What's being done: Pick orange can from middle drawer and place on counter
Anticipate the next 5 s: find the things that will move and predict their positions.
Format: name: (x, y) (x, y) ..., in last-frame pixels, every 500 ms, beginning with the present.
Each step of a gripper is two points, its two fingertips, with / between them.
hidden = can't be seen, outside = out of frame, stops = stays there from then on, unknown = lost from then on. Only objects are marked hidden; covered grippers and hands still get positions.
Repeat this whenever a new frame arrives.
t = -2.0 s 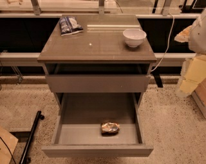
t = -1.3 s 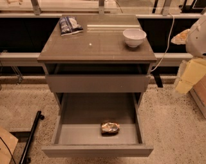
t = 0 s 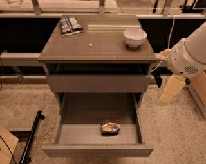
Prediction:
yellow-fingered robot gripper: (160, 104)/(155, 56) (152, 105)/(149, 62) (145, 107)/(143, 66) (137, 110)/(137, 71) (135, 112)/(135, 76) (129, 119)/(130, 85) (122, 125)/(125, 93) (119, 127)/(122, 96) (113, 128)/(117, 98) (107, 133)/(110, 106) (103, 136)/(107, 112)

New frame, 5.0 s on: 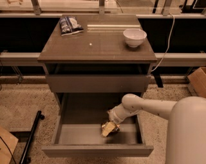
crushed orange can: (110, 128) (110, 128) (108, 130) (111, 129) (118, 115) (128, 95) (137, 75) (136, 49) (135, 48) (127, 46) (120, 43)
yellow-fingered robot gripper: (103, 136)/(107, 112) (104, 139)/(108, 118) (105, 136)/(108, 124) (107, 135)/(109, 123) (115, 122)/(117, 109) (125, 103)/(127, 89) (135, 85)/(137, 69) (133, 59)/(136, 40) (131, 58)/(135, 39) (124, 55)/(127, 38) (117, 52)/(120, 37)

